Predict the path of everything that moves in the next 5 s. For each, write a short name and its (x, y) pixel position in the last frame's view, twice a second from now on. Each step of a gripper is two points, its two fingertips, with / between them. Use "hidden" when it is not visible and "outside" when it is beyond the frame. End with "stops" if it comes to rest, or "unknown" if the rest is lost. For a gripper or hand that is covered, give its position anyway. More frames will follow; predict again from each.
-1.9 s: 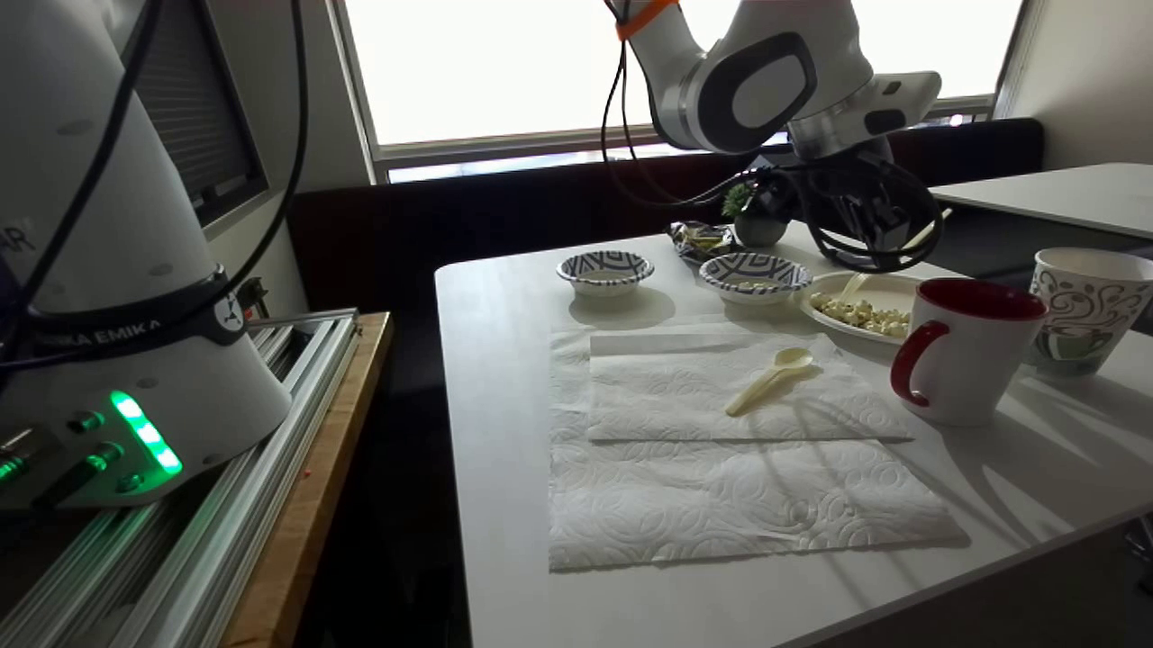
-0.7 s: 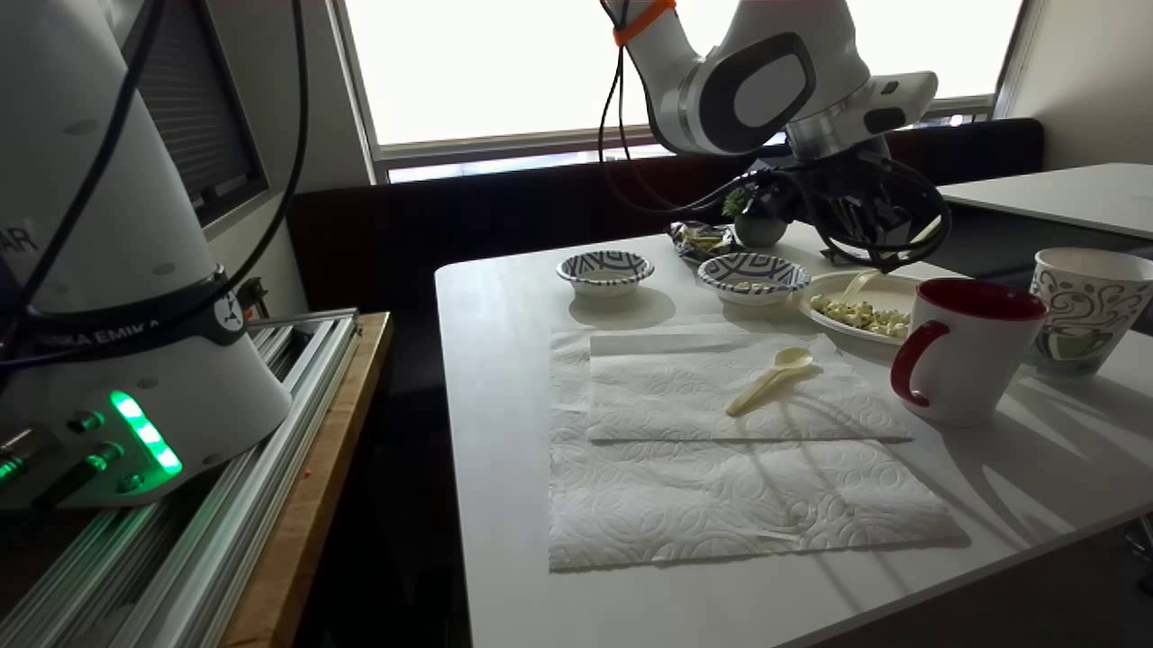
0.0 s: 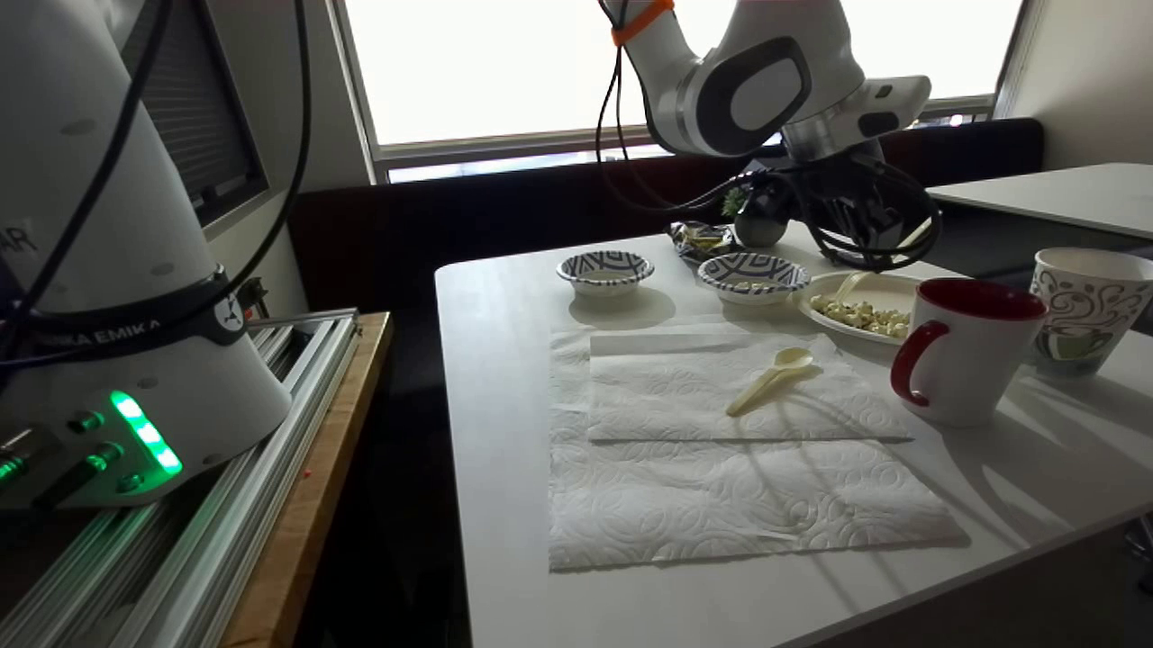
cream plastic fork: (883, 263) (882, 255) (874, 254) (881, 257) (886, 259) (887, 265) (905, 277) (893, 248) (881, 220) (855, 216) (832, 218)
gripper: (881, 266)/(876, 263) (882, 258)/(878, 255) (875, 256)/(871, 252) (882, 257)/(877, 254) (884, 264)/(879, 261) (882, 266)/(877, 263) (896, 293)/(891, 289) (884, 268)/(879, 264) (880, 226)/(875, 223) (863, 215)/(858, 212) (828, 225)/(824, 222)

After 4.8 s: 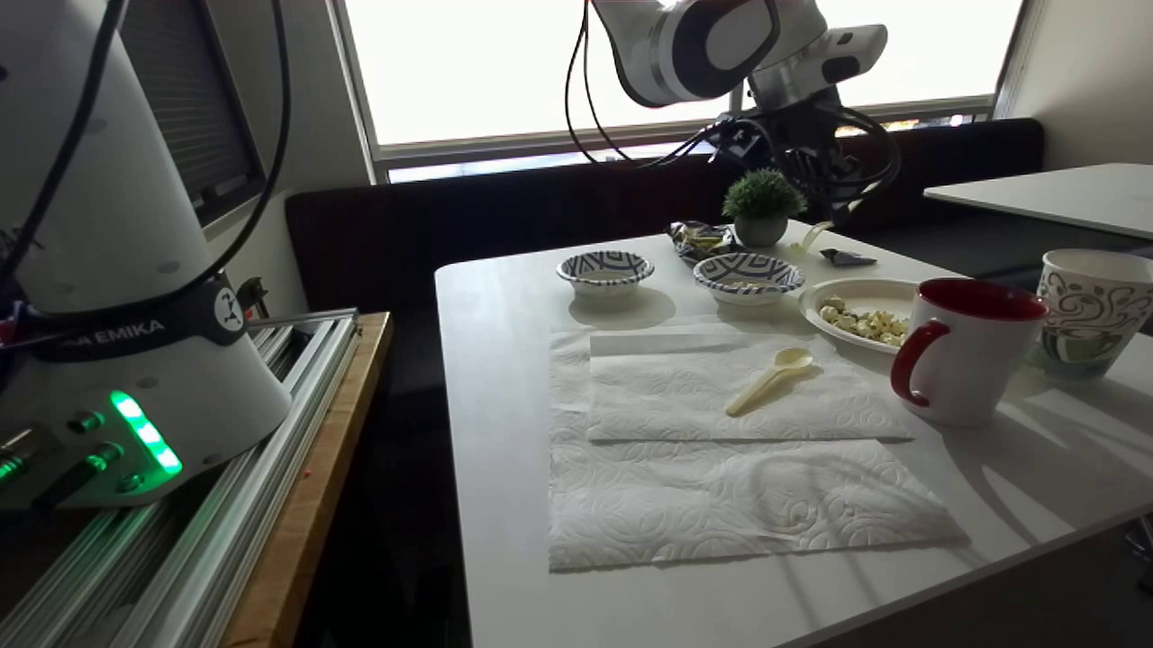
cream plastic fork: (839, 214) (821, 223) (813, 230) (804, 242) (800, 249) (796, 246) (792, 243) (791, 244) (795, 252) (793, 253) (787, 240)
gripper: (840, 218)/(836, 215) (819, 232)/(815, 229) (808, 236)/(803, 234) (803, 246)/(798, 243) (800, 255)/(795, 253) (794, 243)/(789, 241) (792, 235)/(787, 234) (796, 242)/(790, 241) (793, 252)/(787, 251) (796, 252)/(791, 251) (789, 234)/(783, 234)

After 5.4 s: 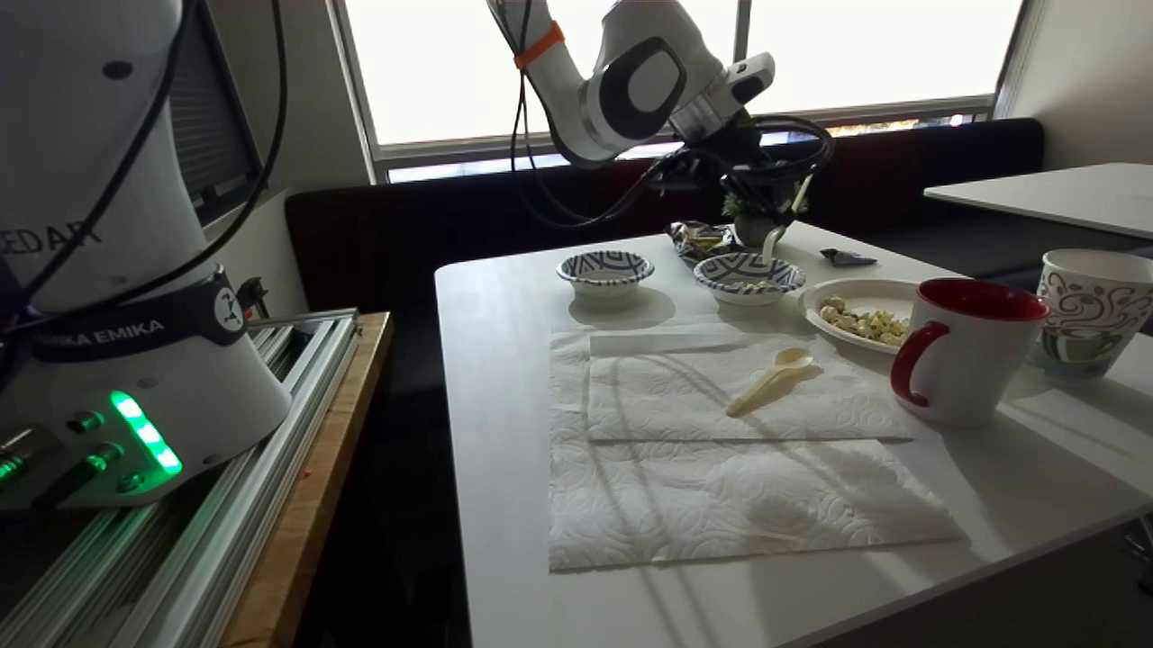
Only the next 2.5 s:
cream plastic fork: (786, 220) (782, 198) (739, 191) (711, 207) (722, 256) (736, 301)
gripper: (787, 220)/(782, 219) (782, 204)/(777, 203) (742, 192)/(738, 190) (707, 211)/(703, 208) (717, 264)/(714, 260) (735, 313)/(732, 308)

